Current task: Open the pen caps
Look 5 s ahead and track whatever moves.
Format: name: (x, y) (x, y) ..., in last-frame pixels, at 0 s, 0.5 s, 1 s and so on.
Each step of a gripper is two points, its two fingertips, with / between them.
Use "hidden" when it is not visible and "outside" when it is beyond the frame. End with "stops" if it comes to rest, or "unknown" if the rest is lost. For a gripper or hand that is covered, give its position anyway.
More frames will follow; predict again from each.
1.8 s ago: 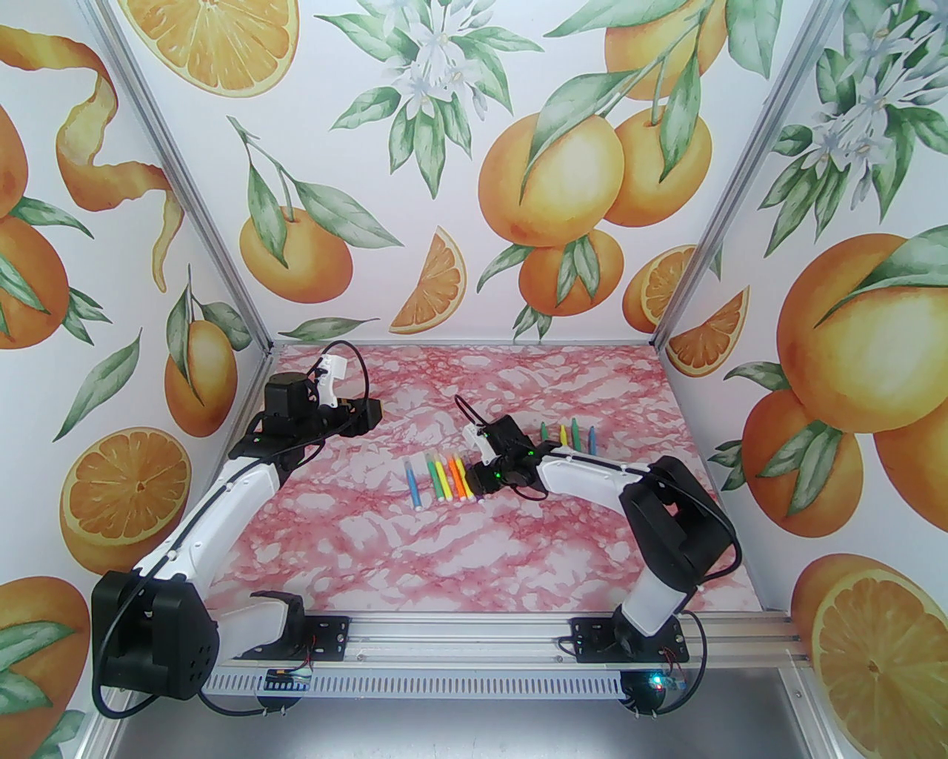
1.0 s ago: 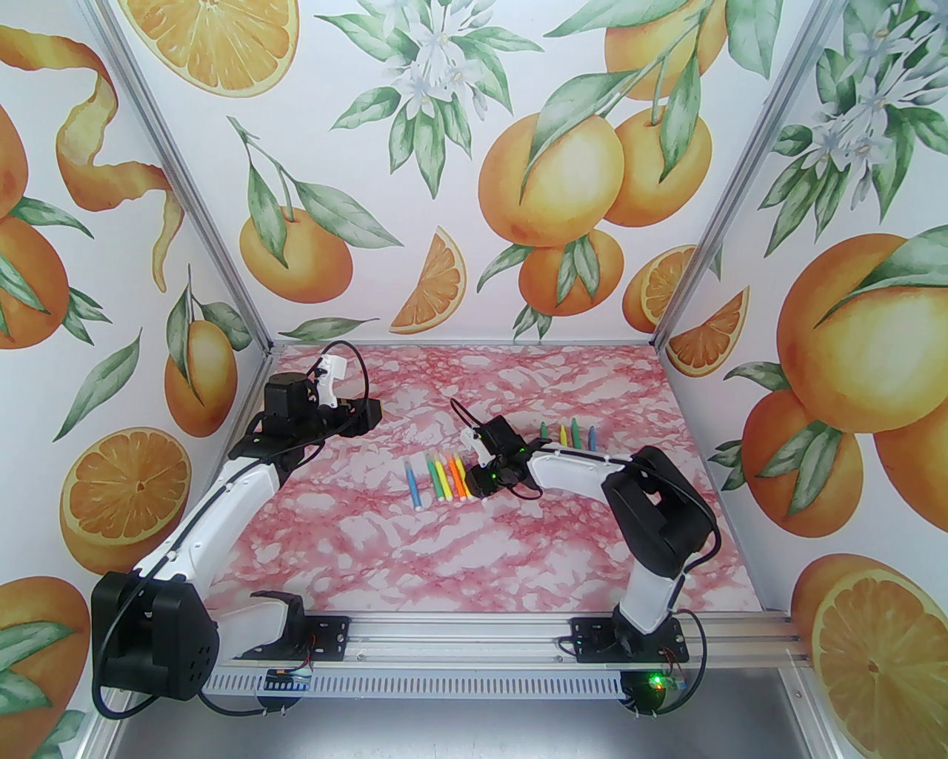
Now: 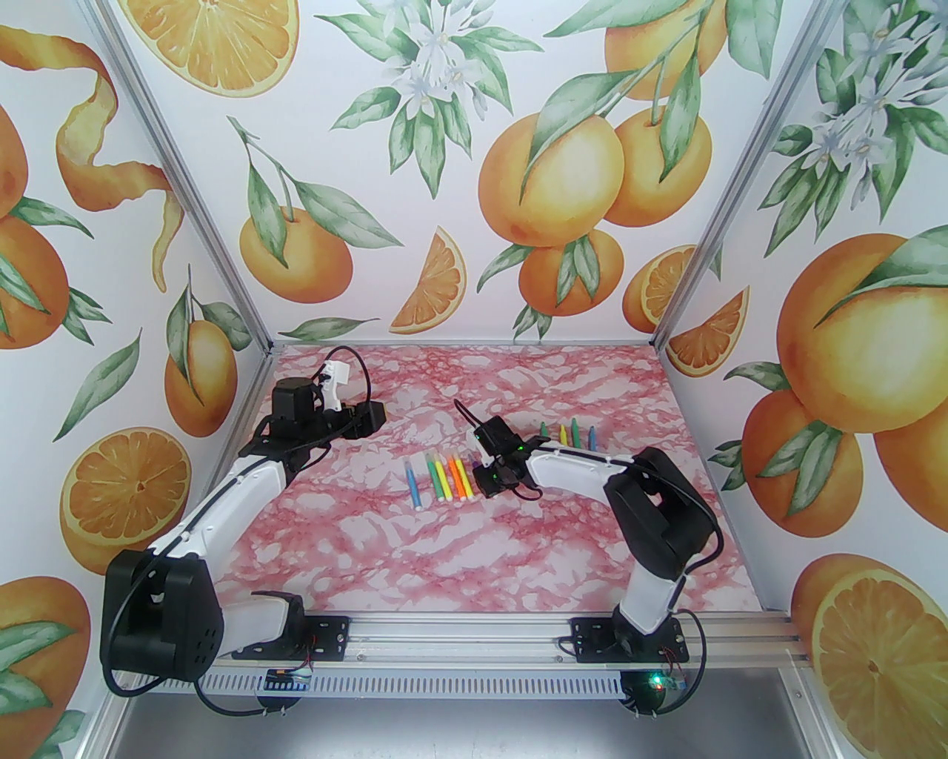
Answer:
purple pen: (477, 473) (468, 460) (462, 453) (457, 450) stops
translucent purple pen cap: (470, 454) (459, 442) (452, 435) (446, 431) (444, 429) (443, 429) (443, 428) (443, 427) (443, 427) (443, 426) (430, 416)
left gripper: (385, 418)/(382, 409) (396, 414)/(393, 405) (411, 416)/(409, 407) (431, 422)/(429, 413) (442, 424)/(440, 415) (447, 424)/(445, 415) (450, 424)/(448, 416) (452, 422)/(450, 418) (452, 421)/(450, 418) (451, 420)/(449, 417) (436, 409)/(435, 406)
right gripper: (478, 482)/(484, 480) (472, 470)/(477, 468) (466, 464)/(471, 461) (461, 461)/(466, 458) (459, 459)/(463, 456) (458, 458)/(462, 455) (458, 458)/(462, 455) (457, 458)/(462, 455) (456, 459)/(462, 456) stops

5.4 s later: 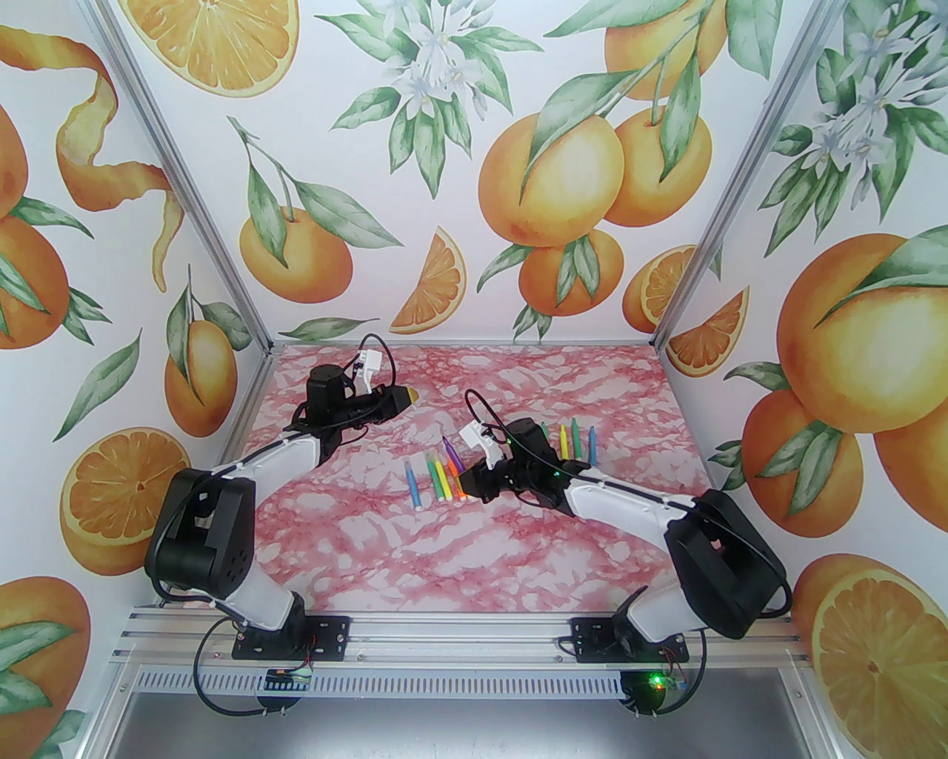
purple pen: (455, 458) (471, 452) (488, 447) (503, 445) (517, 447) (530, 448) hidden hidden hidden hidden hidden
left gripper: (418, 396)/(416, 393) (401, 411)/(400, 408) (384, 425)/(383, 423) (373, 437)/(371, 435) (365, 447)/(363, 445) (357, 457)/(354, 455) (357, 458)/(354, 457) (357, 460)/(354, 458) (357, 462)/(354, 459) (357, 465)/(354, 456) (364, 459)/(361, 449)
right gripper: (461, 473)/(467, 470) (475, 467)/(481, 464) (490, 461)/(496, 459) (503, 458)/(509, 457) (515, 459)/(521, 458) (527, 460)/(533, 458) (530, 458)/(536, 457) (532, 458)/(539, 457) (530, 458)/(542, 457) (522, 457)/(535, 455) (503, 464)/(516, 462)

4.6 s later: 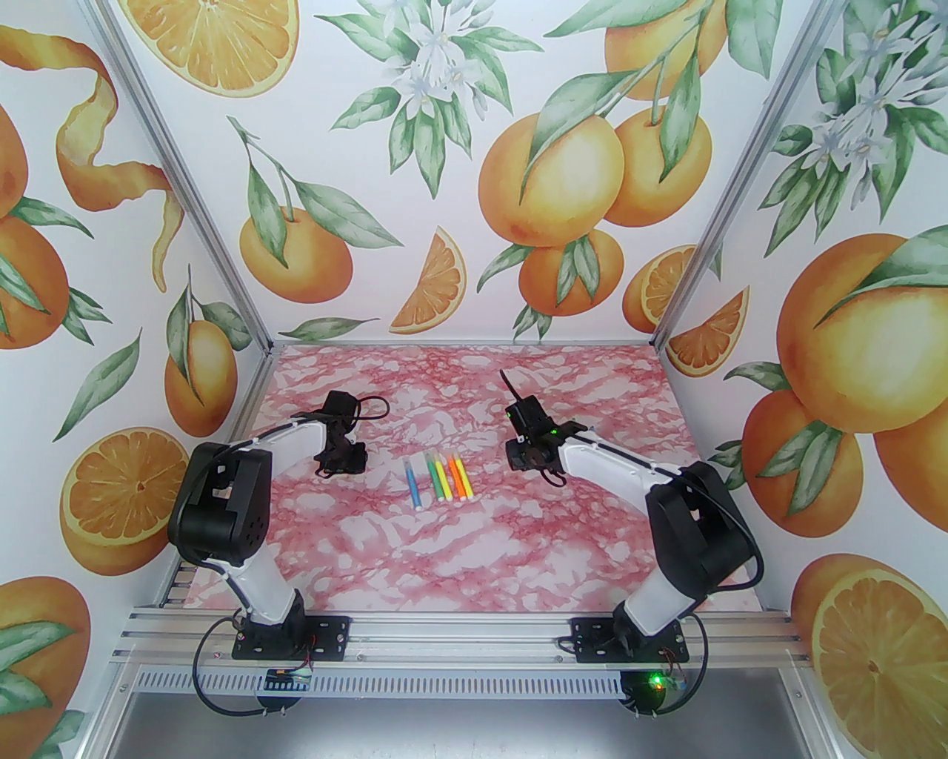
yellow pen: (464, 477) (464, 477) (464, 477) (464, 477) (464, 477) (465, 476) (469, 473) (469, 470) (465, 458) (455, 456) (450, 452)
translucent yellow pen cap: (456, 458) (456, 458) (456, 458) (456, 458) (456, 458) (457, 457) (461, 455) (461, 452) (454, 440) (445, 439) (438, 434)
left gripper: (357, 465)/(354, 455) (366, 457)/(363, 448) (375, 449)/(372, 440) (381, 444)/(378, 435) (381, 443)/(378, 435) (381, 443)/(378, 434) (381, 443)/(378, 434) (385, 441)/(382, 432) (394, 436)/(391, 427) (410, 436)/(408, 428) (435, 440)/(433, 431)
right gripper: (520, 457)/(533, 455) (498, 466)/(512, 464) (477, 475)/(490, 472) (463, 481)/(476, 479) (462, 484)/(474, 481) (466, 485)/(475, 482) (470, 484)/(477, 481) (471, 480)/(477, 477) (468, 468)/(474, 465) (460, 466)/(464, 463) (455, 463)/(459, 460)

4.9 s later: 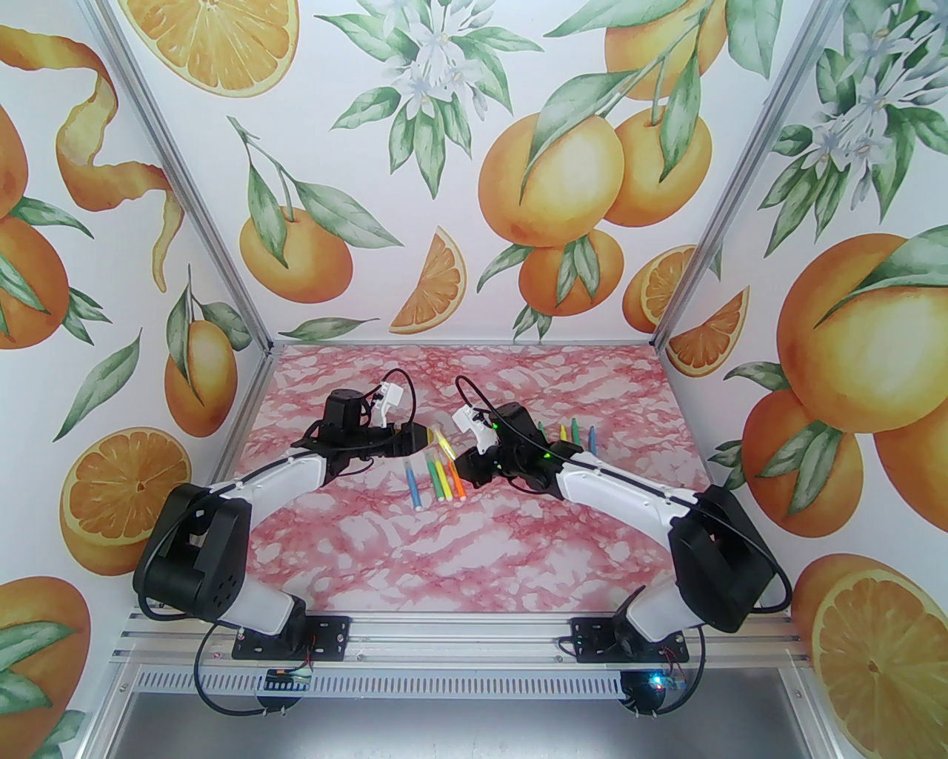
translucent yellow pen cap: (438, 434) (438, 435) (438, 435) (438, 436) (438, 435) (438, 434) (436, 432) (427, 426) (400, 411) hidden hidden
left gripper: (434, 440)/(432, 431) (438, 437)/(436, 429) (442, 433)/(440, 426) (446, 430)/(444, 424) (446, 429)/(444, 425) (445, 428)/(444, 425) (443, 425)/(441, 422) (433, 419)/(431, 416) (406, 403)/(404, 400) (394, 407)/(393, 404) (376, 426)/(374, 423)
right gripper: (455, 463)/(459, 460) (454, 464)/(459, 461) (454, 465)/(459, 462) (453, 465)/(459, 463) (452, 465)/(458, 463) (452, 465)/(457, 462) (451, 463)/(457, 460) (449, 464)/(454, 461) (448, 480)/(452, 476) (451, 482)/(455, 479) (466, 466)/(472, 463)

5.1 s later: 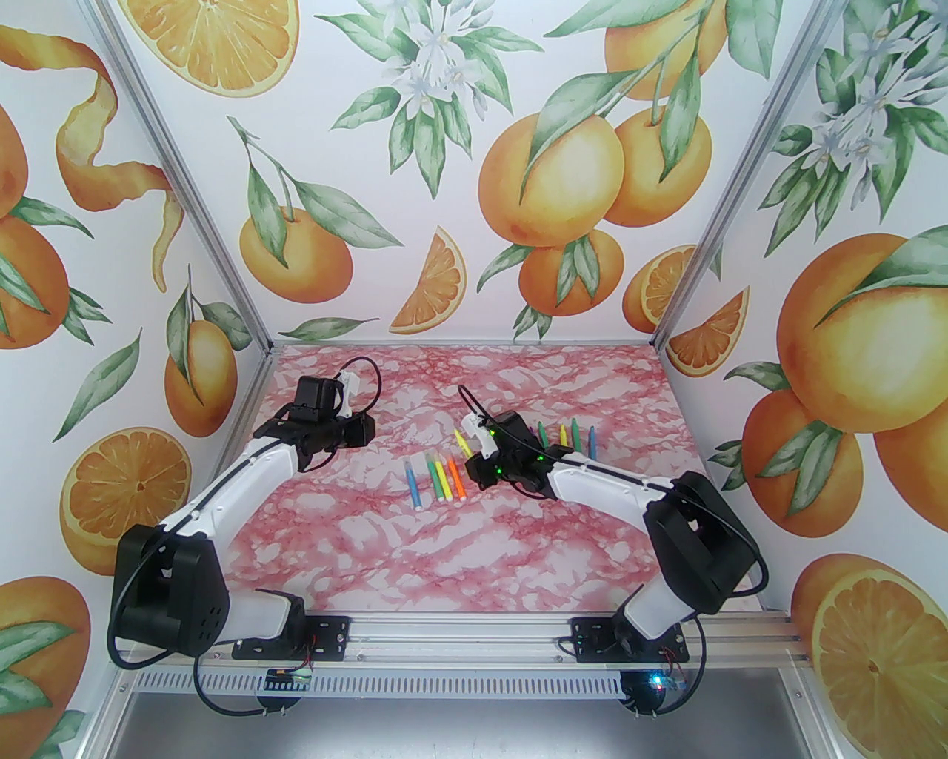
yellow pen: (467, 449) (487, 449) (508, 449) (514, 451) hidden hidden hidden hidden hidden hidden (518, 448)
left gripper: (372, 430)/(370, 427) (362, 443)/(360, 441) (352, 457)/(349, 455) (347, 465)/(344, 464) (347, 465)/(344, 464) (347, 467)/(344, 463) (347, 470)/(344, 459) (350, 465)/(347, 455) (366, 447)/(363, 438) stops
right gripper: (470, 463)/(476, 460) (488, 461)/(494, 459) (507, 460)/(513, 458) (514, 461)/(520, 460) (517, 458)/(523, 457) (515, 458)/(526, 457) (516, 458)/(529, 457) (513, 459)/(526, 457) (483, 464)/(496, 462) (468, 472)/(481, 470) (456, 481)/(470, 478)

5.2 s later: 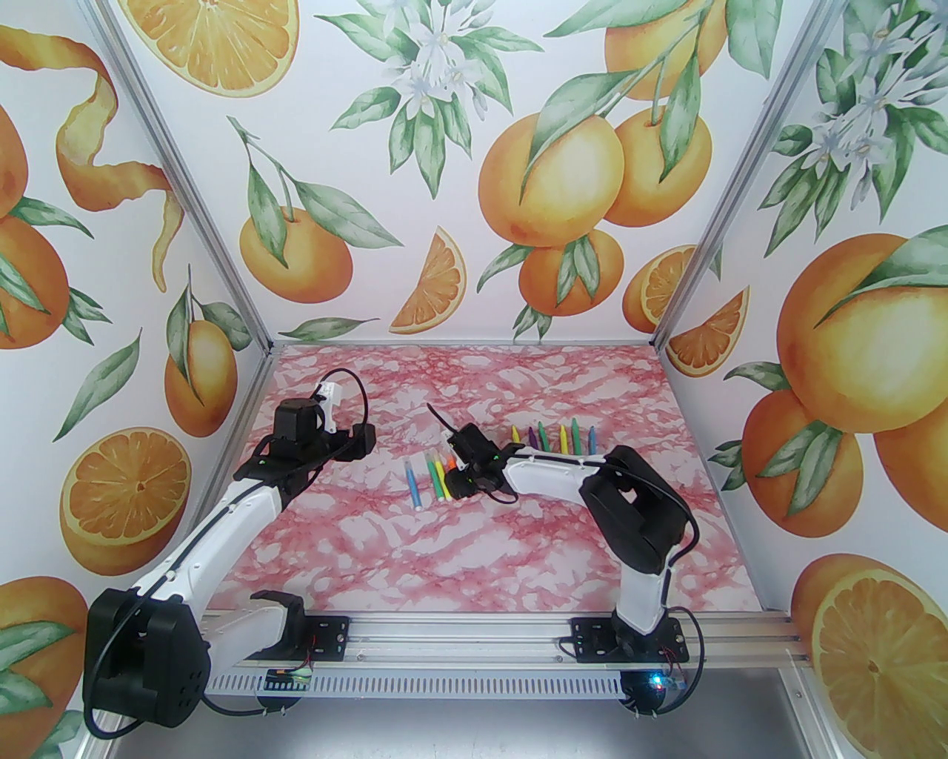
orange pen: (456, 477) (456, 476) (458, 473) (467, 462) (452, 458) (446, 454) stops
translucent orange pen cap: (449, 458) (448, 457) (449, 454) (457, 446) (441, 440) (435, 436) stops
left gripper: (372, 445)/(369, 436) (374, 444)/(371, 435) (381, 443)/(378, 434) (397, 440)/(394, 431) (412, 433)/(409, 424) (426, 434)/(424, 425) (435, 433)/(434, 424) (440, 431)/(438, 422) stops
right gripper: (452, 485)/(465, 482) (454, 484)/(464, 481) (458, 482)/(464, 479) (469, 471)/(475, 468) (455, 467)/(461, 464) stops

